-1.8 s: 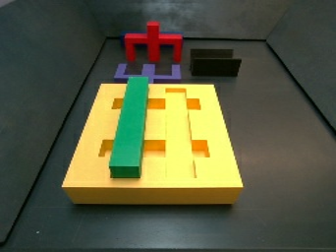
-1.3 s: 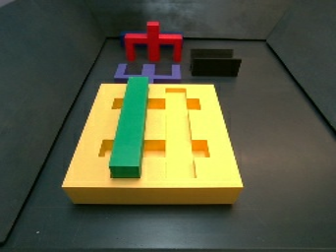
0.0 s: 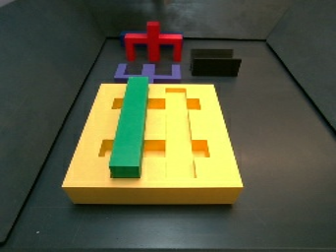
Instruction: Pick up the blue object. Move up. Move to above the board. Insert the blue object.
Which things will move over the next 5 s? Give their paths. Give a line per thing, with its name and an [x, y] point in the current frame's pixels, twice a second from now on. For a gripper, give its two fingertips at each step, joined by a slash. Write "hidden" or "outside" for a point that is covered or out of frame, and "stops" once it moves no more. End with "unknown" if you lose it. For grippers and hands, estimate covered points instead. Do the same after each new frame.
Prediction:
robot gripper: [167, 4]/[167, 1] [163, 8]/[163, 2] [157, 14]/[158, 7] [153, 19]/[155, 12] [151, 27]/[153, 19] [149, 33]/[151, 25] [150, 40]/[152, 31] [148, 41]/[150, 33] [145, 42]/[147, 34] [142, 44]/[144, 35] [141, 48]/[144, 39]

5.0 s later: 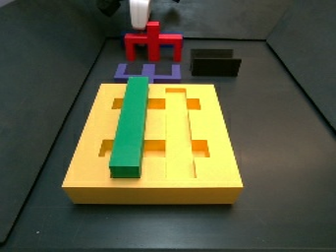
blue rectangular bar: [152, 41] [152, 41] [153, 39] [154, 36] [154, 32] [154, 19] hidden hidden hidden hidden hidden
robot gripper: [141, 48]/[144, 39] [142, 45]/[143, 41] [142, 44]/[143, 39] [143, 41]/[144, 36] [143, 36]/[144, 32] [143, 23]/[144, 19] outside outside outside outside outside

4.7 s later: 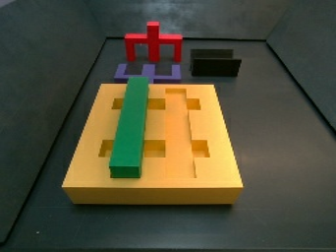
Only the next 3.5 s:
blue rectangular bar: hidden hidden hidden [158, 7] [167, 43] [178, 86] [180, 113] [180, 126]
robot gripper: outside outside outside outside [191, 44]/[147, 43] [196, 90]/[160, 90] [196, 117]/[163, 117] [196, 130]/[163, 130]

